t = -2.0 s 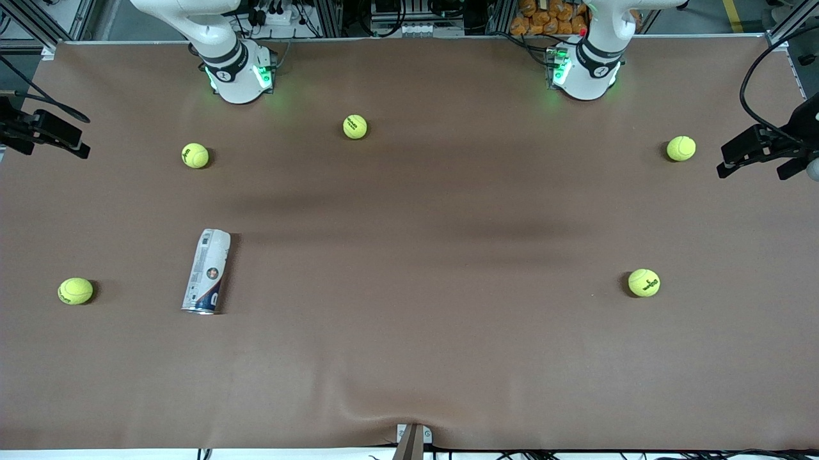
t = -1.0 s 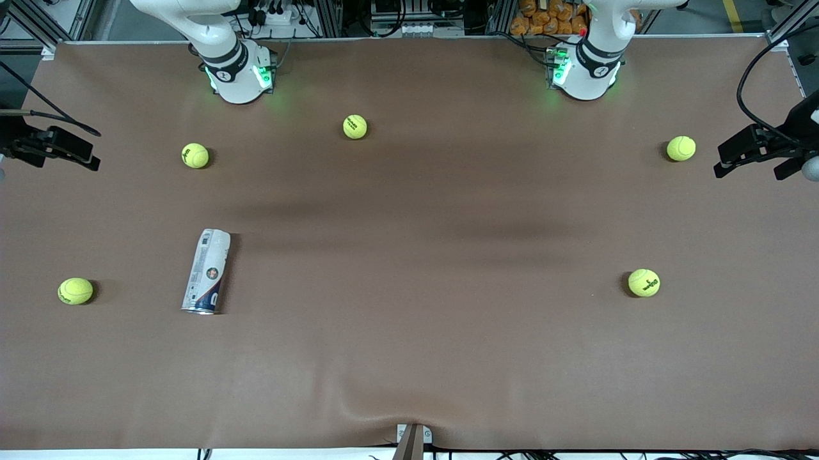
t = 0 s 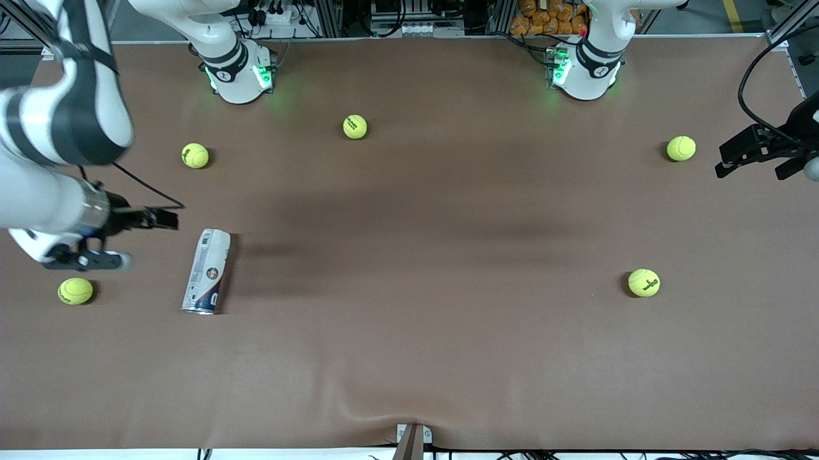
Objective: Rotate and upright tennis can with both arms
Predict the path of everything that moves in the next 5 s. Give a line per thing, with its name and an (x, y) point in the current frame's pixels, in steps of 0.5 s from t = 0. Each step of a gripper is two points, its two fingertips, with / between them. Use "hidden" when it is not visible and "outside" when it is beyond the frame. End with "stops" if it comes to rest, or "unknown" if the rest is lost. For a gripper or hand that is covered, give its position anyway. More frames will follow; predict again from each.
clear tennis ball can with white and blue label: (207, 271) (207, 271) (207, 271) (207, 271) (207, 271) (207, 271) (209, 273) (227, 278) (270, 282) (337, 263) (387, 239)
robot's right gripper: (131, 226)/(175, 225) (165, 259)/(205, 258) (174, 281)/(210, 279) (177, 281)/(212, 278) (186, 272)/(220, 269) (191, 264)/(224, 261) (196, 265)/(221, 262) (205, 276)/(229, 267) (240, 288)/(257, 267) (321, 272)/(330, 246) (375, 250)/(377, 225)

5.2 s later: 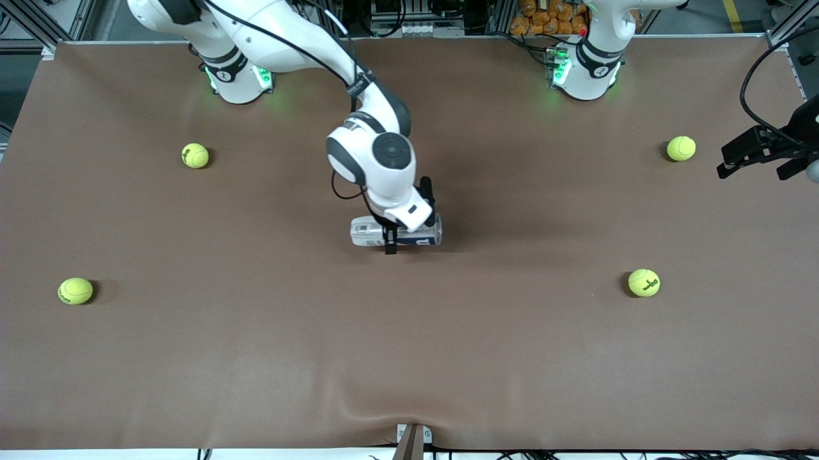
robot's left gripper: (722, 174)/(777, 175) (722, 175)/(777, 175) (722, 175)/(777, 176) (718, 180)/(772, 180) (703, 194)/(754, 194) (694, 202)/(743, 202) (692, 204)/(741, 204) (670, 211)/(705, 211) (621, 228)/(642, 231) (579, 243)/(591, 251) (534, 247)/(539, 254)
robot's right gripper: (388, 248)/(387, 223) (402, 248)/(400, 226) (408, 256)/(405, 227) (419, 235)/(418, 204) (376, 241)/(393, 209) (283, 249)/(323, 227) (172, 237)/(223, 224) (79, 193)/(132, 189) (40, 161)/(93, 161) (34, 141)/(85, 146) (17, 148)/(71, 151)

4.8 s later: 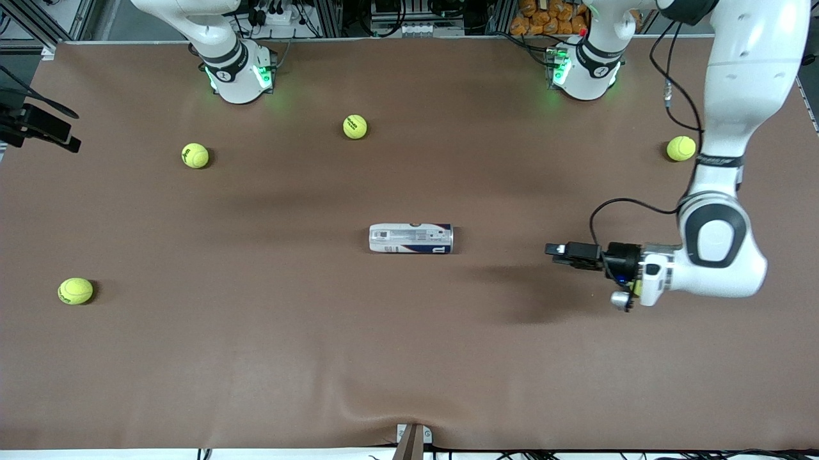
clear tennis ball can with white and blue label: (411, 238) (411, 238) (411, 238) (411, 238) (411, 238) (411, 238) (410, 239) (410, 243) (413, 245) (423, 244) (439, 238)
robot's left gripper: (545, 249)/(552, 257) (516, 241)/(519, 248) (483, 247)/(489, 252) (466, 246)/(471, 250) (456, 239)/(460, 243) (442, 238)/(446, 241) (437, 237)/(439, 240) (438, 240)/(438, 240) (436, 243)/(436, 243) (448, 242)/(449, 242) (457, 239)/(458, 239)

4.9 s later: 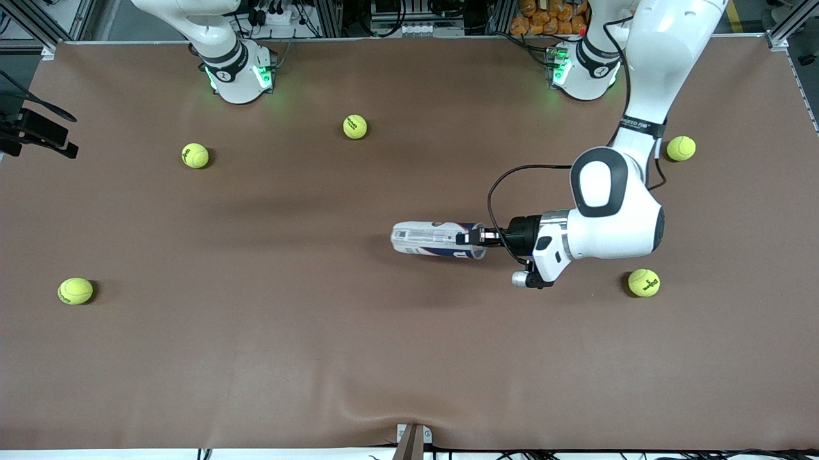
clear tennis ball can with white and blue label: (439, 240) (440, 228) (430, 219) (419, 213) (415, 213) stops
robot's left gripper: (457, 240)/(458, 240) (443, 229)/(444, 229) (429, 218)/(431, 217) (417, 207)/(419, 207) (409, 209)/(411, 208) (405, 211)/(409, 209) (392, 216)/(421, 203) (381, 212)/(417, 197) (432, 234)/(470, 215) (514, 267)/(554, 249) (558, 283)/(597, 263)

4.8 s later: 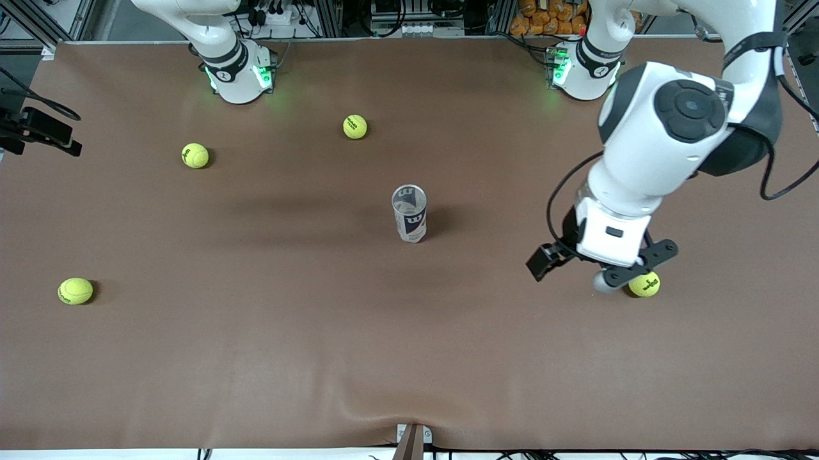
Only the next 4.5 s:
robot's left gripper: (538, 276)/(577, 257) (588, 291)/(629, 272) (633, 288)/(674, 271) (670, 247)/(717, 233) (669, 180)/(718, 168) (695, 195)/(745, 183) (702, 202)/(755, 194) (714, 199)/(770, 196) (709, 191)/(765, 188) (702, 182)/(757, 179)

